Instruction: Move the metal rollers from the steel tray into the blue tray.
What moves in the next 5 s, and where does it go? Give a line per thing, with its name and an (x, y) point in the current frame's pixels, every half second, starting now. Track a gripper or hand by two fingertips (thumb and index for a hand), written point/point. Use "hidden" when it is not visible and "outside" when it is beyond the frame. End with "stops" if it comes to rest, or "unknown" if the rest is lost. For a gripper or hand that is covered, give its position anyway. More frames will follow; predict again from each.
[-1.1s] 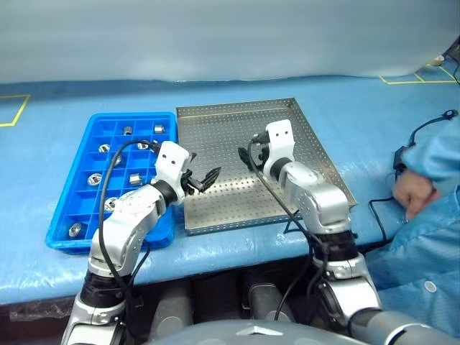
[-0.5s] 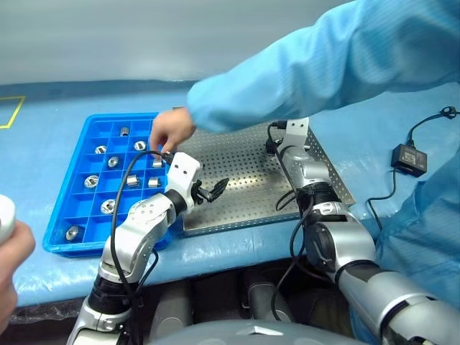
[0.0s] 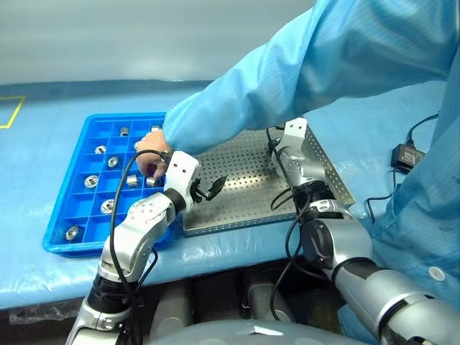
metal roller: hidden (247, 154) (173, 197) (138, 203) (142, 221) hidden hidden hidden hidden hidden (140, 219)
metal roller: (152, 181) (224, 165) (250, 189) (274, 214) (279, 216) (269, 203) hidden (252, 173) (254, 172) (250, 173) (173, 174)
left gripper: (227, 176)/(201, 164) (190, 170)/(162, 158) (141, 169)/(115, 162) (125, 175)/(98, 169) (130, 177)/(101, 171) (196, 167)/(168, 157) (215, 170)/(190, 158) (218, 174)/(194, 162) (216, 177)/(193, 165) (202, 179)/(176, 167) (158, 187)/(131, 178)
right gripper: (269, 142)/(285, 135) (237, 158)/(254, 146) (165, 205)/(177, 193) (132, 213)/(142, 201) (127, 214)/(147, 196) (213, 170)/(234, 155) (230, 173)/(252, 162) (240, 173)/(256, 164) (247, 174)/(259, 167) (241, 175)/(256, 168) (163, 180)/(175, 170)
hand on the right: (156, 178)/(147, 177) (215, 127)/(213, 130) (377, 216)/(377, 210) (414, 241)/(415, 234) (369, 217)/(371, 212) (275, 206)/(267, 198) (377, 213)/(377, 205) (396, 217)/(400, 209) (436, 257)/(426, 249) outside outside

